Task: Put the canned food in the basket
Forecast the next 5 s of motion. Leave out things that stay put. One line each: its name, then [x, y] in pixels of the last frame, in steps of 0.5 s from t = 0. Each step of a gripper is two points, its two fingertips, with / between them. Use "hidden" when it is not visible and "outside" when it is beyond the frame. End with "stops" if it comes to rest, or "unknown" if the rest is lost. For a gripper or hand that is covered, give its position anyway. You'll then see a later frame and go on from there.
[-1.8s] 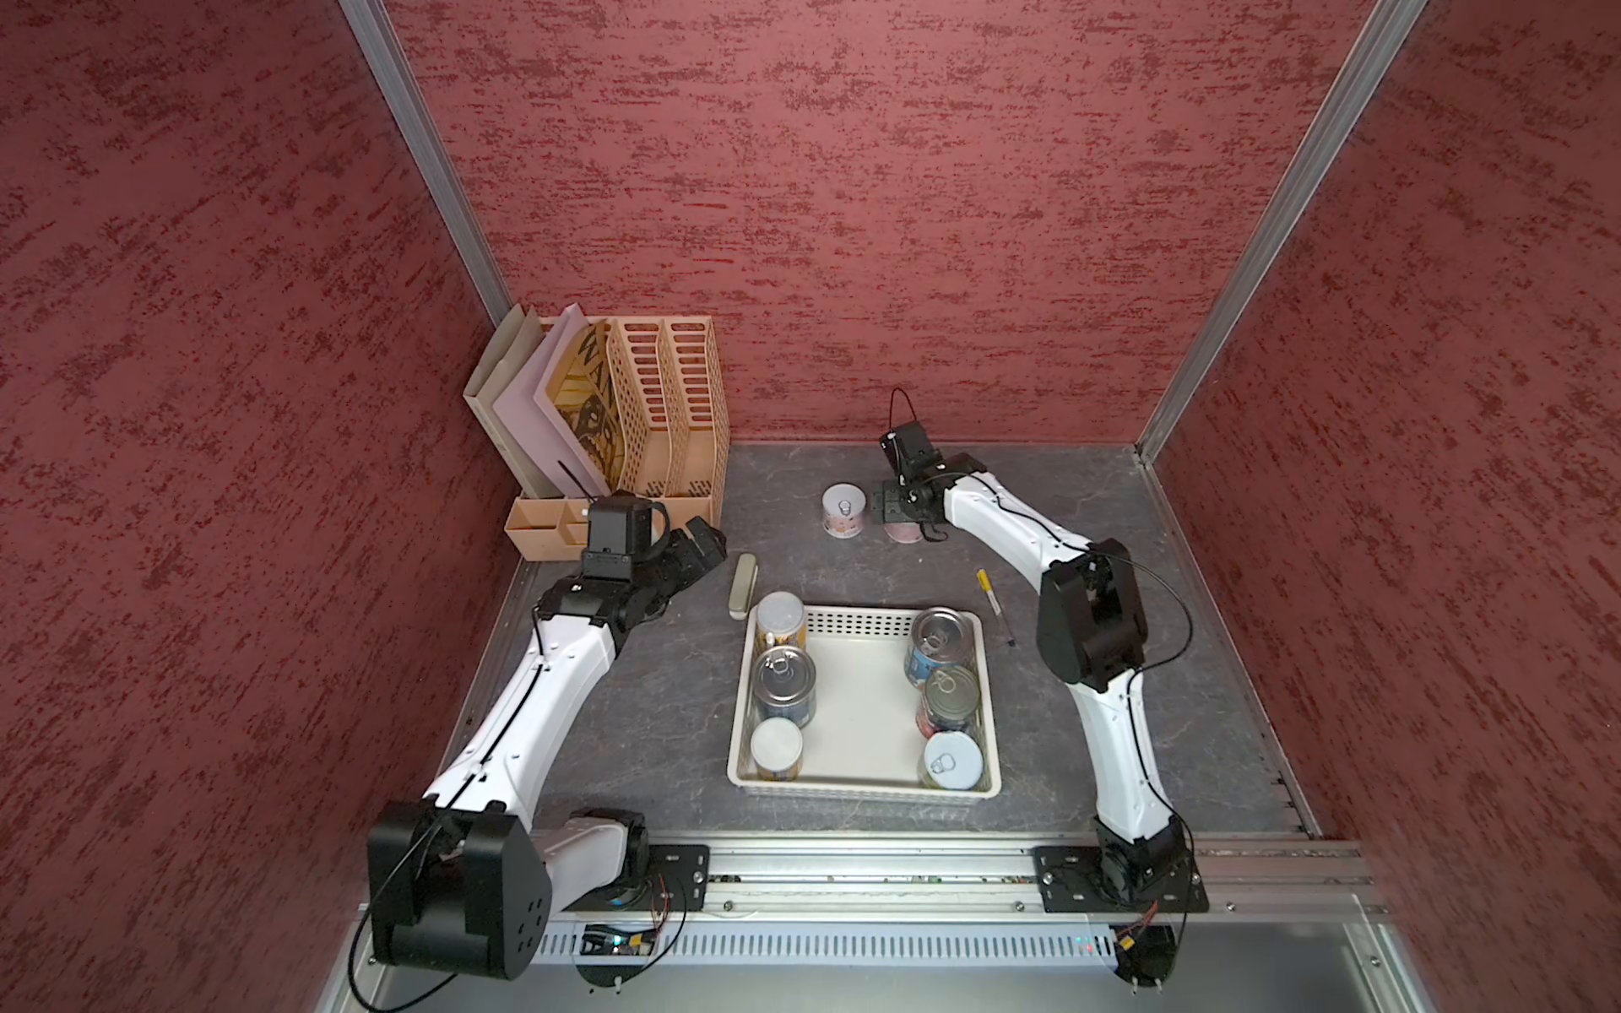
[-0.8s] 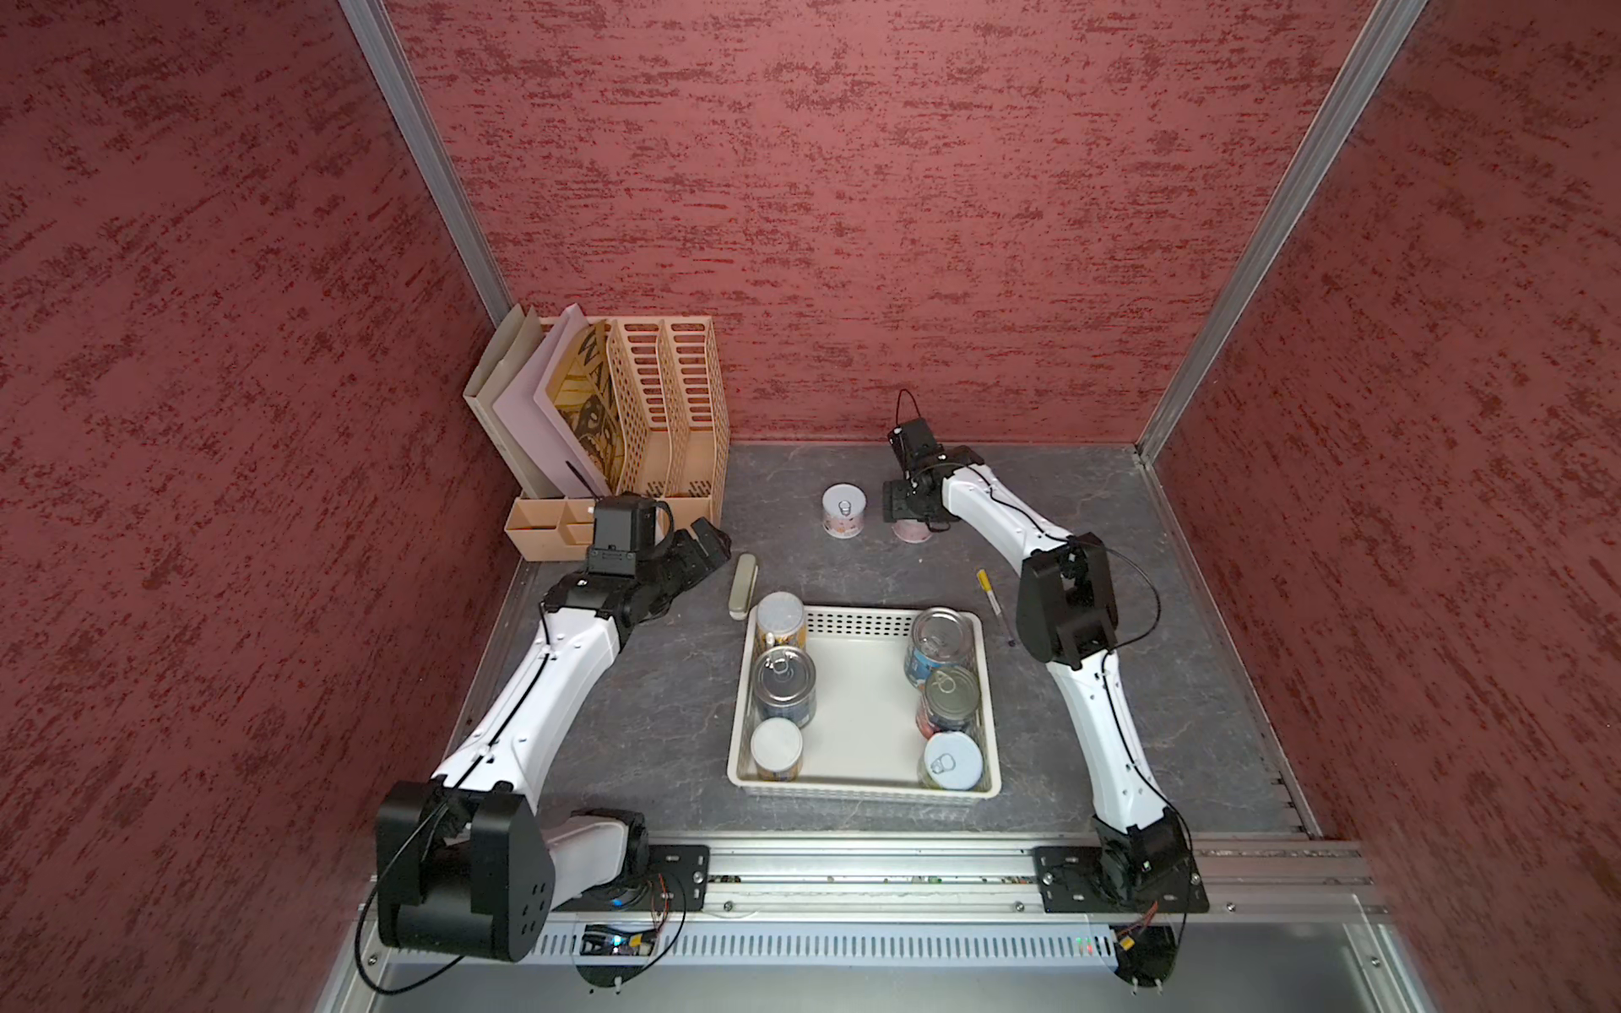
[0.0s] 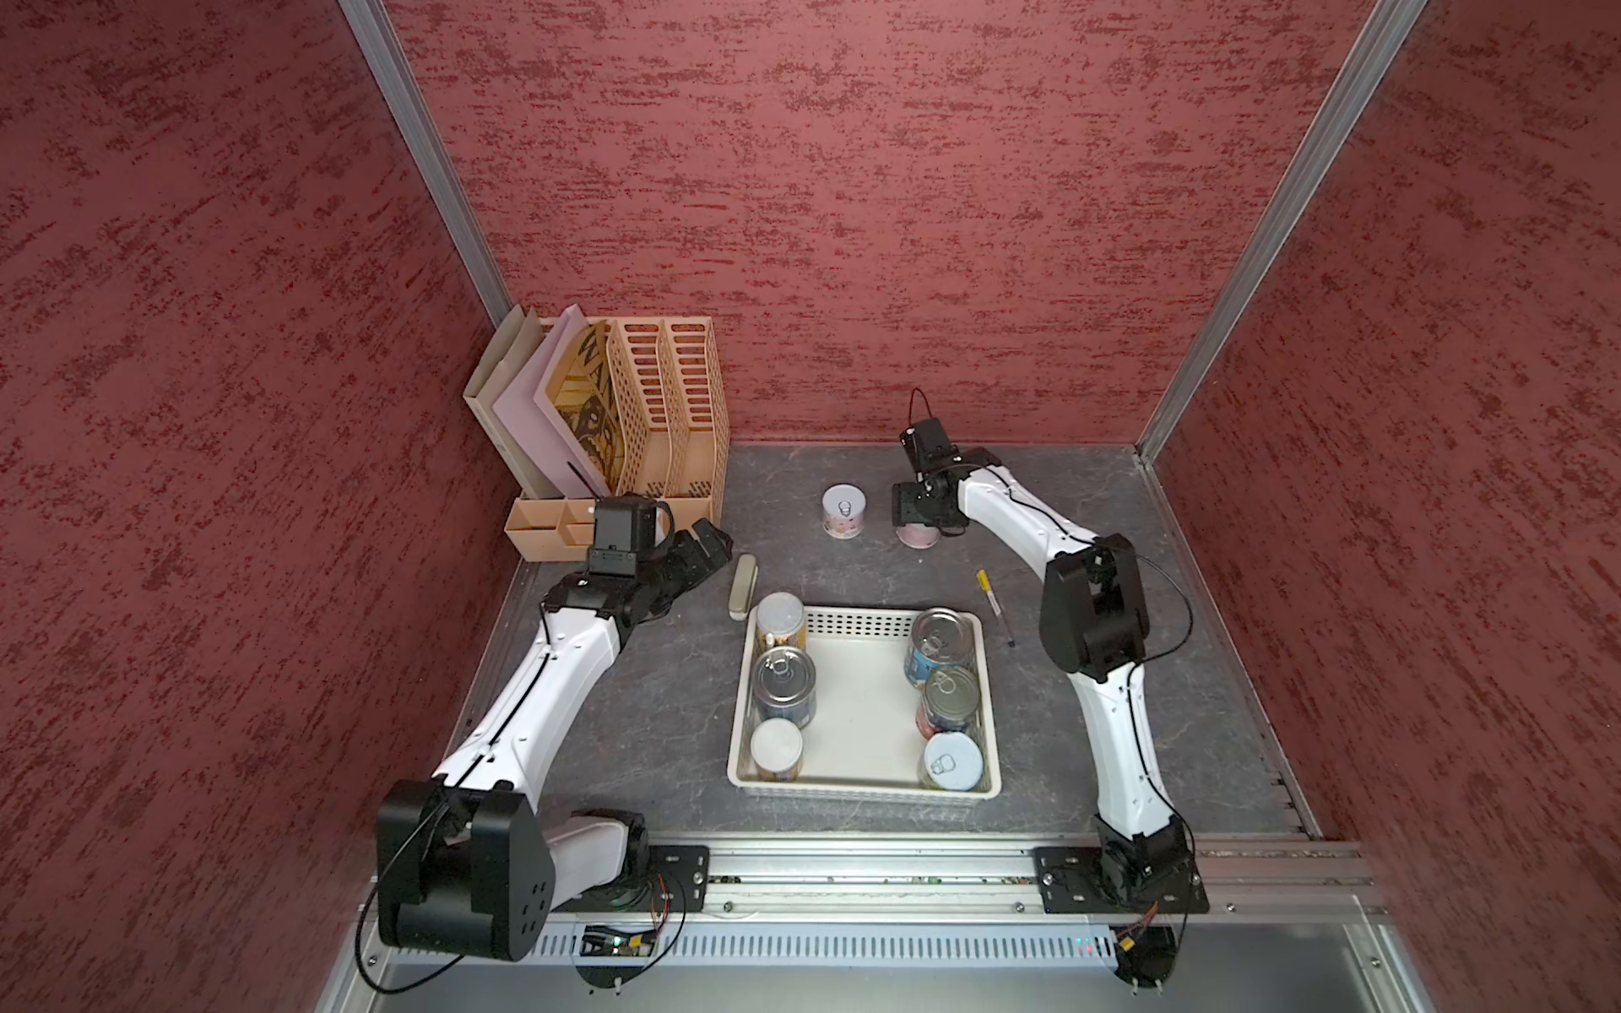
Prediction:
robot's right gripper: [904, 509]/[944, 509] [898, 486]/[939, 487] [856, 505]/[902, 497] [832, 598]/[879, 575] [818, 688]/[863, 658] [830, 733]/[874, 704] [858, 765]/[903, 739] [861, 766]/[907, 745] [853, 770]/[900, 752] [849, 767]/[907, 741] [853, 762]/[897, 737]

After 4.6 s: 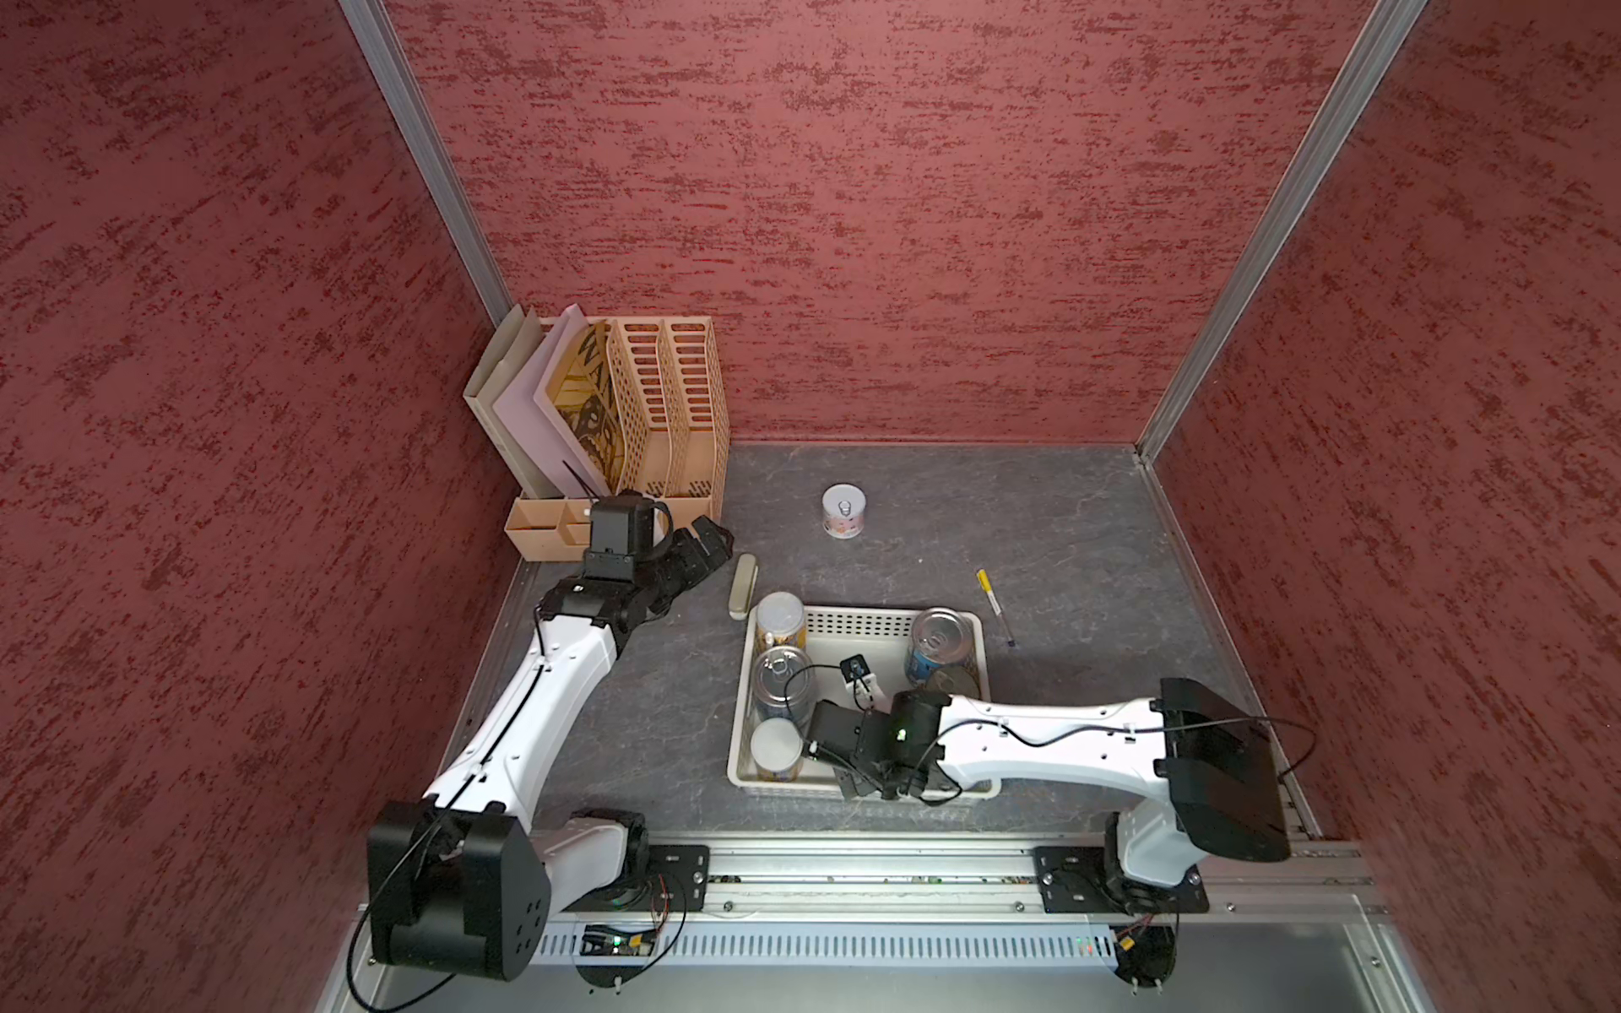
robot's left gripper: [685, 573]/[731, 537] [686, 573]/[733, 537] [689, 573]/[736, 538] [733, 534]/[788, 511] [791, 487]/[846, 477] [811, 492]/[864, 497] [819, 510]/[868, 521] [824, 500]/[873, 514] stops
robot's right gripper: [848, 764]/[902, 737] [861, 766]/[906, 740] [865, 769]/[914, 741] [819, 702]/[877, 662] [912, 619]/[976, 603] [910, 622]/[973, 607] [904, 626]/[967, 611] stops

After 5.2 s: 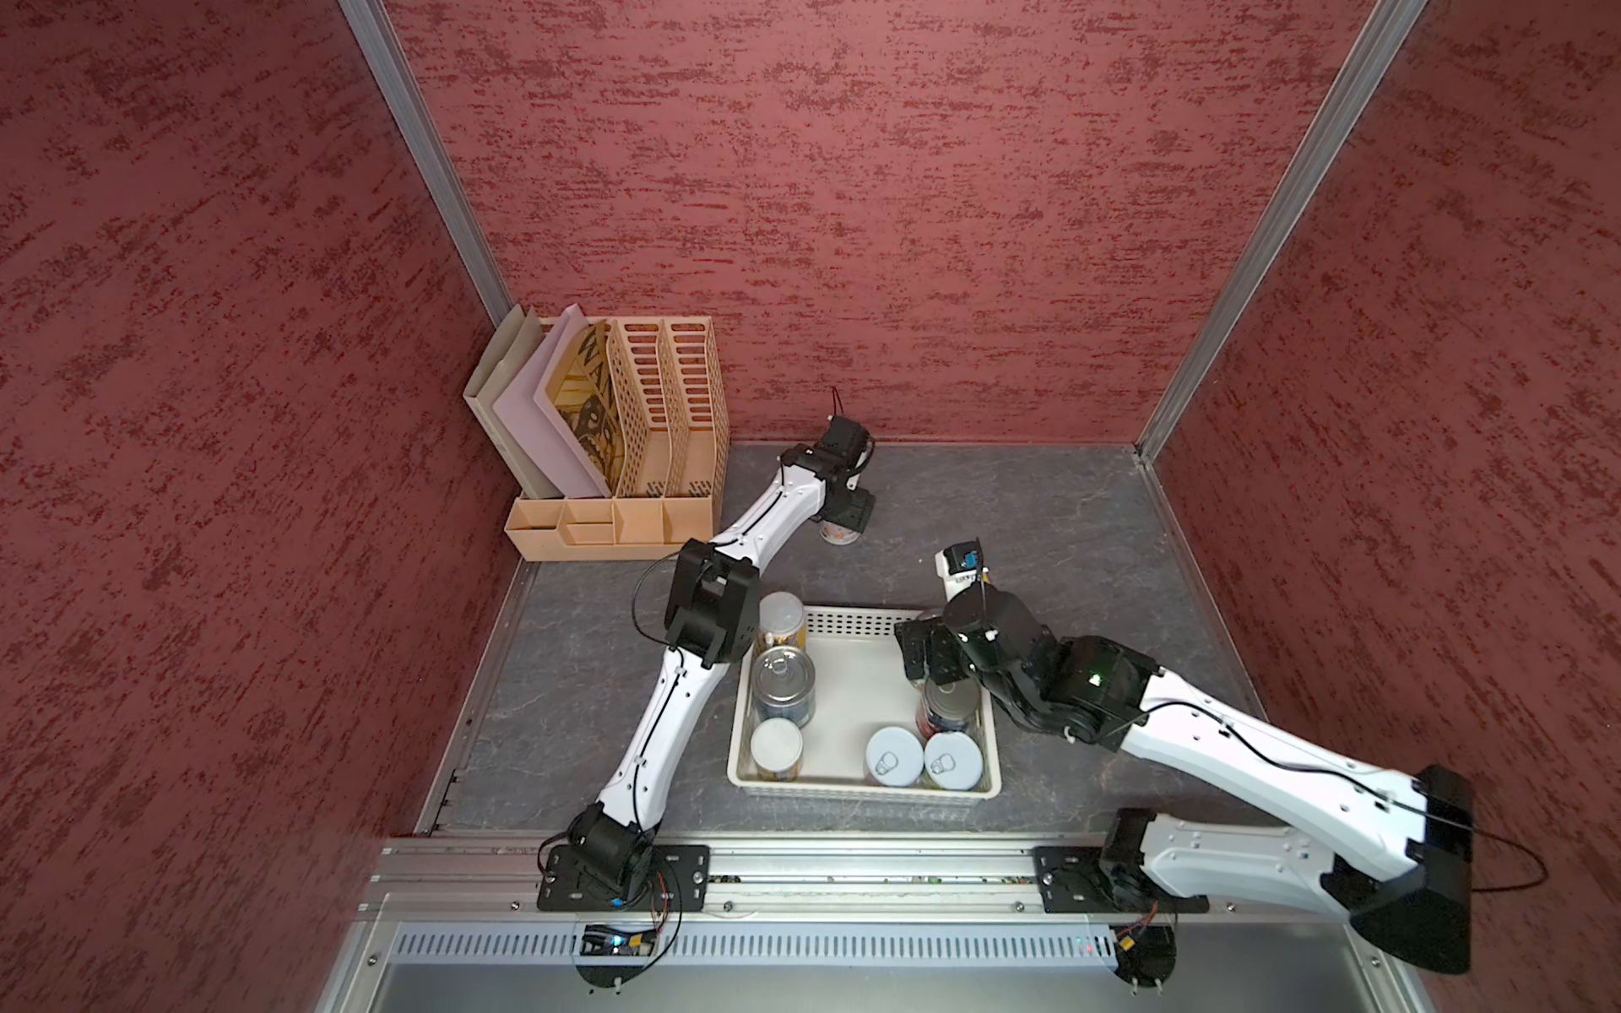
small pink can with pull-tab lid: [841, 519] [854, 463] hidden hidden hidden hidden hidden hidden hidden hidden [848, 709]
robot's left gripper: [825, 504]/[862, 517] [827, 446]/[877, 451] [865, 551]/[922, 564] [847, 633]/[902, 648] [849, 664]/[903, 679] [839, 672]/[890, 681] [834, 696]/[884, 700] [828, 704]/[879, 703] [823, 713]/[874, 710] [823, 700]/[889, 698] [826, 654]/[897, 655]
robot's right gripper: [895, 630]/[957, 613] [901, 625]/[963, 610] [951, 612]/[1014, 608] [979, 606]/[1043, 609] [973, 607]/[1037, 610] [969, 606]/[1034, 609] [964, 607]/[1029, 610] [961, 609]/[1025, 611] [955, 611]/[1019, 612] [957, 608]/[1021, 611] [972, 601]/[1035, 605]

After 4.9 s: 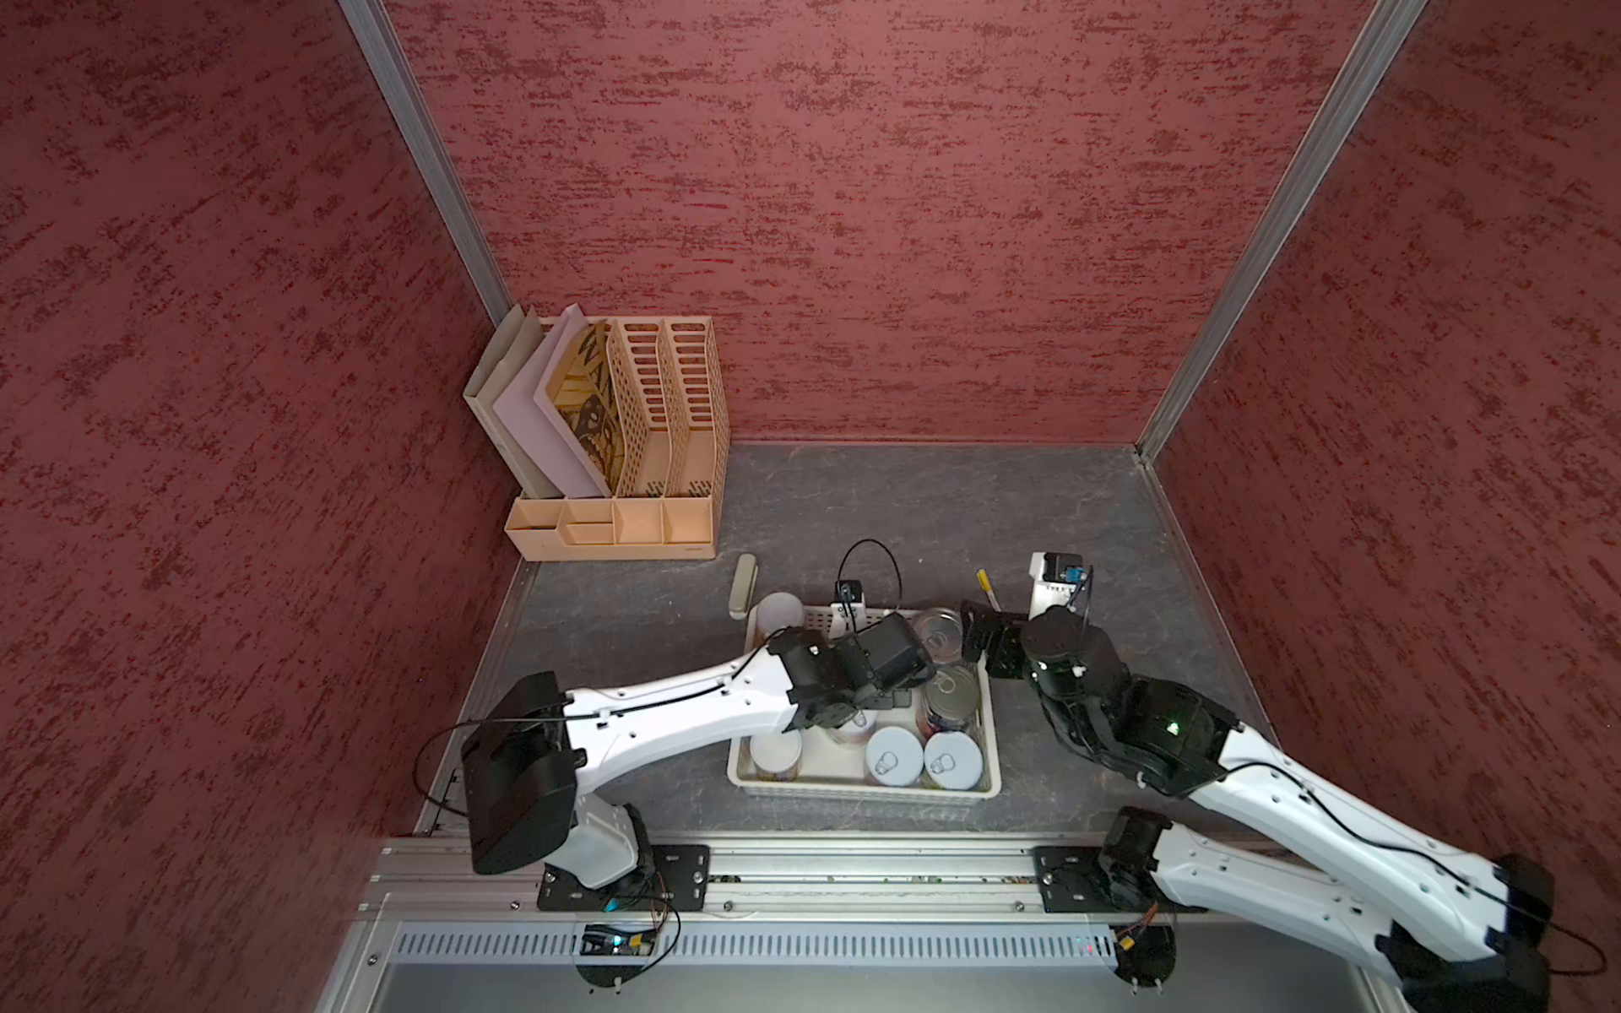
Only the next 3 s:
robot's left gripper: [826, 670]/[895, 671] [729, 567]/[795, 549] [608, 599]/[673, 573] [582, 636]/[644, 609] [607, 598]/[668, 583] [625, 577]/[685, 571] [627, 567]/[686, 561]
robot's right gripper: [963, 605]/[1026, 608] [971, 596]/[1036, 600] [985, 598]/[1052, 597] [1060, 571]/[1126, 587] [1062, 574]/[1125, 585] [1033, 563]/[1091, 565] [1029, 563]/[1088, 564]

